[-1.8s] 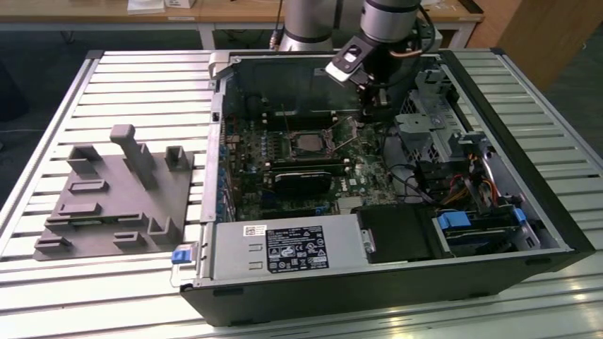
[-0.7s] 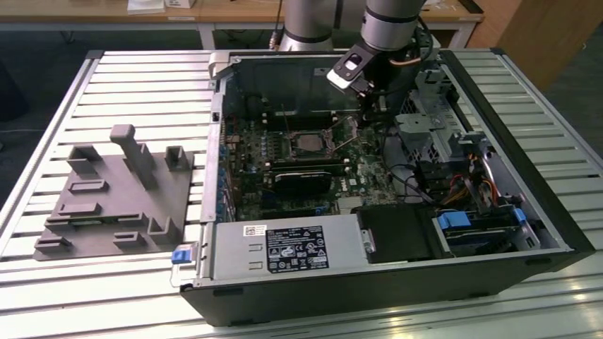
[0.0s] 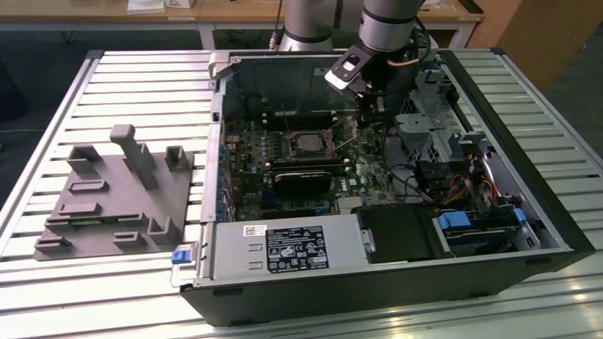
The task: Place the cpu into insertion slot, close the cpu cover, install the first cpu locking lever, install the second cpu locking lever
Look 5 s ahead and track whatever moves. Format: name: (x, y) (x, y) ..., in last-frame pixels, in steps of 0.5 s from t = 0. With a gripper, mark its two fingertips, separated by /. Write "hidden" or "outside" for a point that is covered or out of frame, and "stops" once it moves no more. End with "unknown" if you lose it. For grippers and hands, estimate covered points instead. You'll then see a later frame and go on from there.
metal cpu socket cover: (343, 133) (343, 133) (343, 133) (342, 133) (340, 132) (338, 131) (335, 130) stops
gripper: (360, 130)/(360, 130) (360, 130)/(360, 130) (359, 129)/(359, 129) (357, 129)/(357, 129) (353, 129)/(353, 129) (349, 129)/(349, 129) (347, 130)/(347, 129) (344, 130)/(344, 130) stops

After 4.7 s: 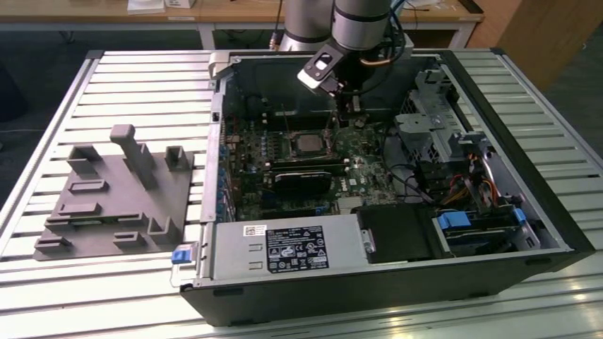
metal cpu socket cover: (332, 129) (331, 129) (331, 129) (330, 129) (330, 129) (329, 129) (328, 129) (314, 136) (309, 143) stops

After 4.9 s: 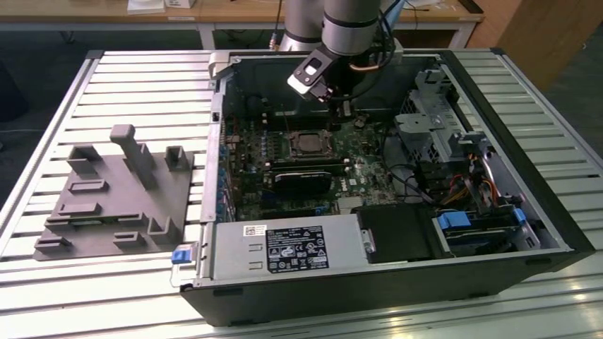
gripper: (333, 134)/(333, 134) (330, 135)/(329, 134) (327, 135)/(327, 135) (326, 135)/(325, 135) (324, 136)/(324, 136) (322, 136)/(322, 136) (320, 136)/(320, 136) stops

